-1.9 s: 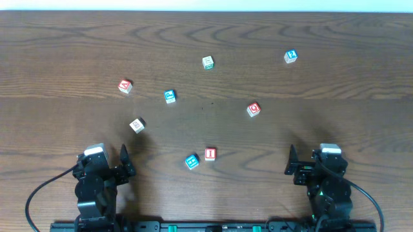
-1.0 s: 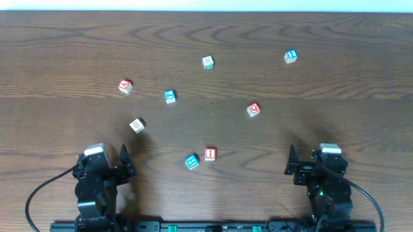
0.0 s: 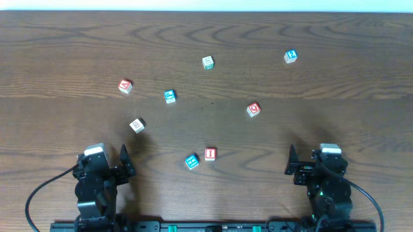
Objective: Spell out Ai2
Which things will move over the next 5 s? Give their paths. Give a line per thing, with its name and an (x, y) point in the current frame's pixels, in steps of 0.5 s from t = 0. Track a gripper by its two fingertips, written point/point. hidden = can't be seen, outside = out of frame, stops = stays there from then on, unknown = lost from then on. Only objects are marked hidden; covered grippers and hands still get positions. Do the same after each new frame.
robot's right gripper: (293, 146)/(327, 148) (293, 146)/(327, 148) (288, 141)/(322, 141) (264, 133)/(291, 115) (204, 104)/(225, 87) (182, 122)/(210, 116) (187, 133)/(216, 130) (201, 143)/(230, 140) (202, 156)/(226, 153) (208, 156)/(220, 155) (209, 156)/(218, 155)

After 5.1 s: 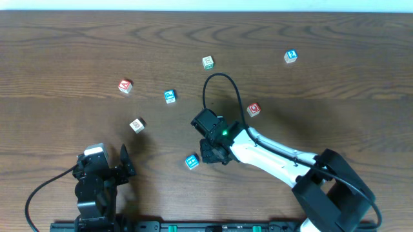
robot's right gripper: (210, 156)/(217, 155) (209, 137)/(216, 136) (215, 94)/(223, 95) (205, 94)/(213, 94) (209, 100)/(217, 101) (209, 102)/(217, 103) (205, 102)/(221, 103) (205, 101)/(220, 102) (203, 100)/(220, 99) stops

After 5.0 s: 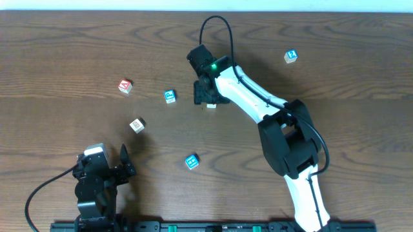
robot's right gripper: (201, 99)/(220, 99) (219, 45)/(241, 48) (275, 13)/(301, 18) (298, 8)/(320, 12) (283, 45)/(303, 46) (283, 51)/(302, 50) (284, 54)/(300, 52) (282, 61)/(297, 59) (286, 60)/(294, 59) (282, 40)/(289, 39) (227, 53)/(235, 51)

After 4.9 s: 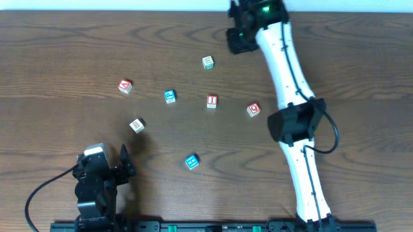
robot's right gripper: (234, 49)/(242, 47) (214, 57)/(221, 55) (223, 107)/(230, 107) (224, 102)/(232, 102) (223, 109)/(231, 109) (221, 103)/(229, 103) (221, 104)/(229, 103) (219, 103)/(231, 103) (223, 95)/(236, 96) (232, 84)/(232, 84) (237, 96)/(237, 96)

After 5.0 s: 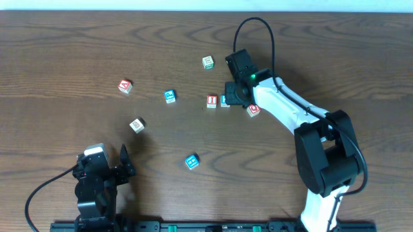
robot's left gripper: (91, 153)/(123, 146) (91, 153)/(123, 146) (91, 153)/(123, 146) (91, 153)/(123, 146) (91, 153)/(123, 146) (91, 153)/(123, 146) (91, 153)/(123, 146) (91, 153)/(123, 146) (101, 152)/(129, 144) (74, 104)/(110, 98) (89, 73)/(117, 61)
robot's right gripper: (237, 96)/(237, 96) (232, 96)/(232, 96) (230, 98)/(230, 98) (226, 99)/(227, 99) (239, 76)/(264, 78) (299, 69)/(342, 72) (327, 132)/(374, 136) (323, 160)/(369, 164) stops

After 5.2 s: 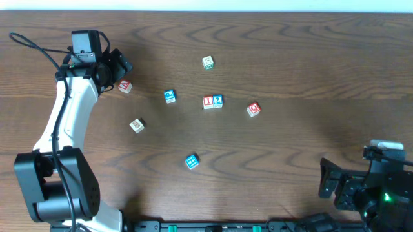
red letter A block: (125, 86) (125, 86) (125, 86) (125, 86) (125, 86) (125, 86) (126, 87) (142, 82) (170, 73) (183, 73) (190, 93)
robot's left gripper: (101, 81)/(124, 63) (110, 97)/(120, 70) (111, 92)/(119, 64) (117, 97)/(126, 72) (120, 97)/(130, 73) (123, 90)/(128, 79) (124, 89)/(127, 82) (123, 89)/(127, 82) (151, 64)/(158, 60) (179, 73)/(187, 71) (187, 92)/(194, 91)

